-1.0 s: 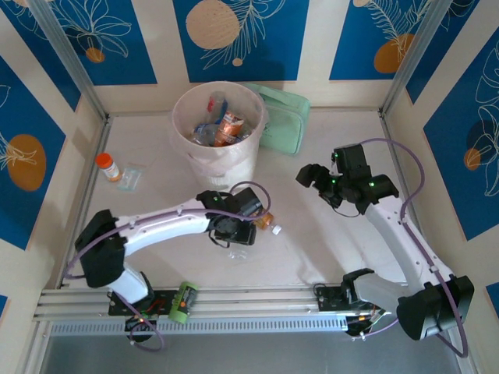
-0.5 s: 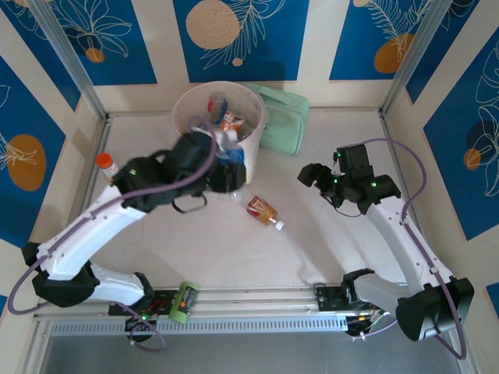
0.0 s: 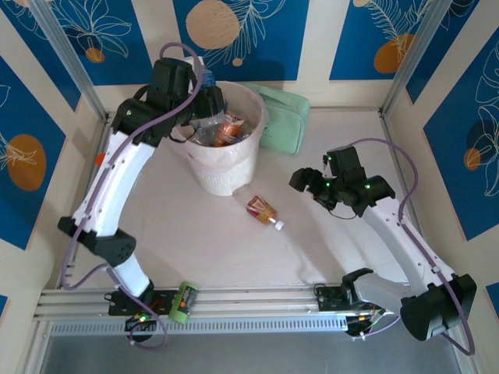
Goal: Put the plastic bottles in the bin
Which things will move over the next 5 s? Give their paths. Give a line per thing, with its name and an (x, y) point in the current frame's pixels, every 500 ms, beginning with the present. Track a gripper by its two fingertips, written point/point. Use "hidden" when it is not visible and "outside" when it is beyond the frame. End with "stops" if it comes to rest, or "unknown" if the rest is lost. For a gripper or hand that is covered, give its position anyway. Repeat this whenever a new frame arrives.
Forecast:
clear plastic bottle with blue label: (206, 93) (200, 105) (193, 121) stops
orange-labelled bottle with white cap: (264, 212) (264, 212) (264, 212) (264, 212) (264, 214) (267, 215) (269, 216) (275, 215) (274, 214) (276, 214) (282, 195)
robot's left gripper: (197, 101)/(216, 97) (186, 103)/(208, 97) (178, 112)/(201, 105) (145, 179)/(167, 168) (147, 190)/(168, 178) (152, 196)/(172, 184) (155, 198)/(174, 186) stops
robot's right gripper: (294, 183)/(313, 195) (291, 187)/(311, 198) (280, 191)/(303, 201) (261, 200)/(286, 206) (254, 208)/(278, 212) (252, 213)/(275, 218) (260, 215)/(279, 219) (268, 212)/(285, 216) (268, 209)/(293, 214) (269, 205)/(287, 209) (281, 197)/(296, 201)

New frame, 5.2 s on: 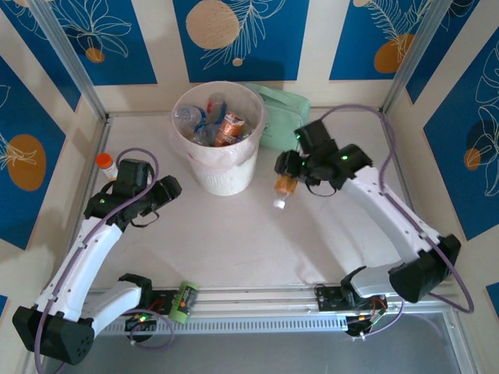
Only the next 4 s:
orange-labelled bottle with white cap: (286, 182) (247, 111) (223, 108) (208, 123) stops
robot's left gripper: (156, 199)/(175, 188) (158, 199)/(177, 188) (162, 201)/(180, 189) (163, 201)/(181, 189) (134, 179)/(162, 168) (132, 196)/(161, 192) (141, 182)/(168, 180) (142, 178)/(169, 177) (145, 177)/(172, 178)
robot's right gripper: (282, 168)/(298, 173) (240, 86)/(255, 93) (223, 79)/(243, 94) (226, 84)/(247, 97) (285, 155)/(315, 160) (338, 196)/(366, 206) (349, 180)/(374, 191) (317, 176)/(341, 177) (318, 175)/(343, 175)

